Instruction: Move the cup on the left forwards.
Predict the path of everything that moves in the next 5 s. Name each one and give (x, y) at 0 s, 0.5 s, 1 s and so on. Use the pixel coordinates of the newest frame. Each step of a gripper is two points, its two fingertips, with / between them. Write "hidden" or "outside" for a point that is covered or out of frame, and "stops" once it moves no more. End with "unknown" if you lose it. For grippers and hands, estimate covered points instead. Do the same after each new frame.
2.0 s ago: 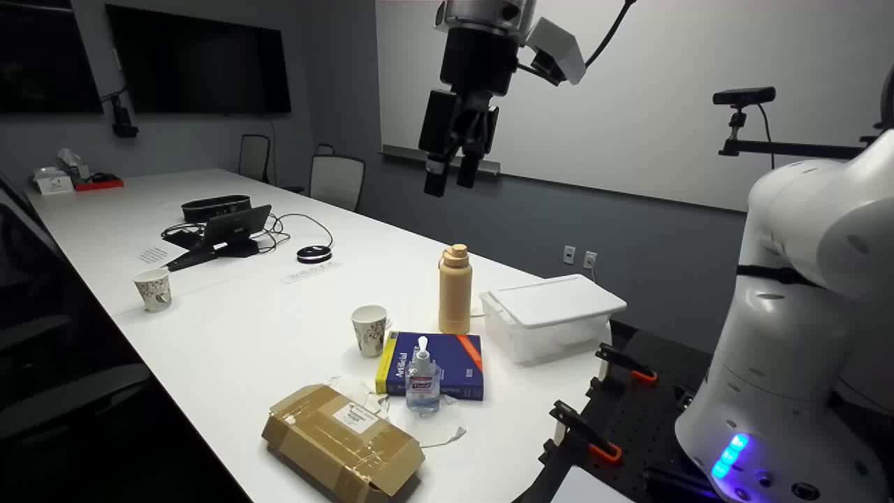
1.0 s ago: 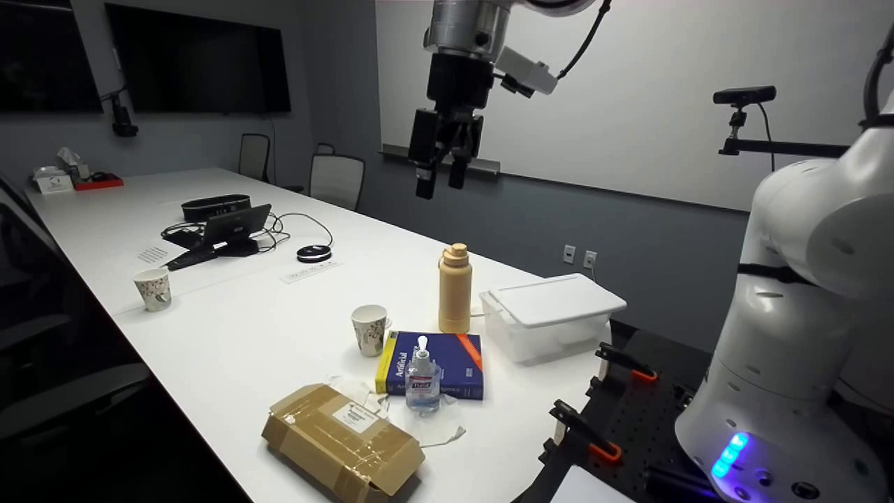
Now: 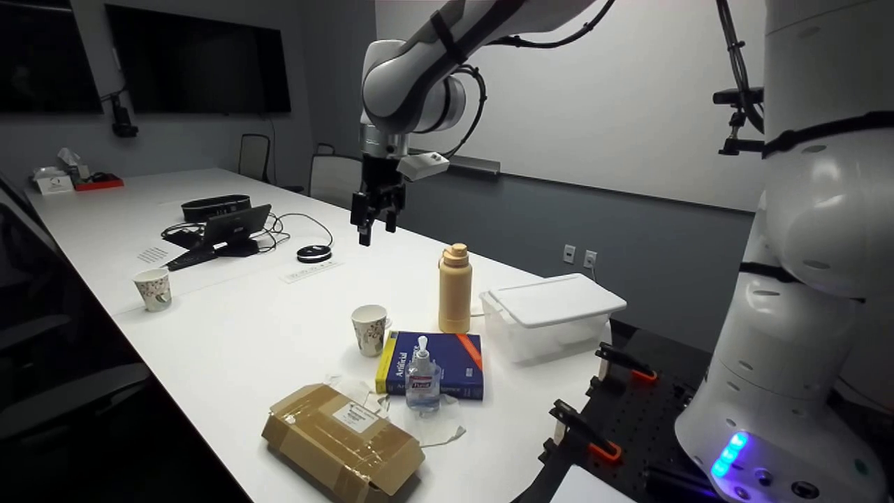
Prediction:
patterned paper cup: (369, 330) (369, 330) (369, 330) (369, 330) (369, 330) (369, 330) (369, 330) (367, 333) (366, 335) (364, 337) (355, 319)
gripper: (389, 232)/(366, 244) (381, 246)/(360, 258) (380, 269)/(362, 282) (375, 295)/(358, 309) (375, 308)/(357, 322) (374, 311)/(356, 326) (370, 323)/(352, 338) (370, 333)/(352, 348) (366, 340)/(359, 346) (361, 334)/(360, 335) (349, 315)/(349, 316)

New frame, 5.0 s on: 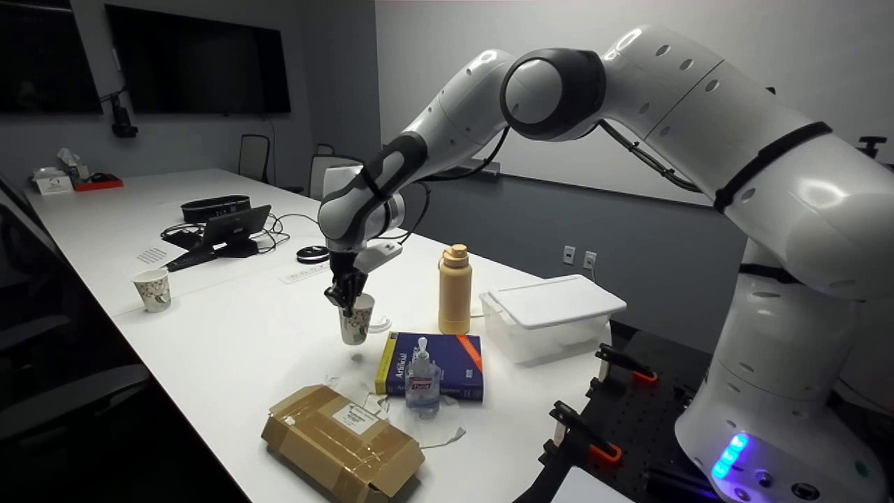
patterned paper cup: (355, 319) (360, 287) (396, 286) (457, 310) (499, 327) (508, 343) (514, 361) (516, 369) stops
gripper: (349, 315)/(349, 316) (345, 279)/(343, 279) (379, 278)/(377, 278) (443, 306)/(441, 307) (487, 321)/(485, 321) (491, 332)/(490, 332) (503, 354)/(501, 354) (505, 362)/(504, 362) (508, 362)/(500, 362) (511, 351)/(482, 352) (499, 311)/(459, 317)

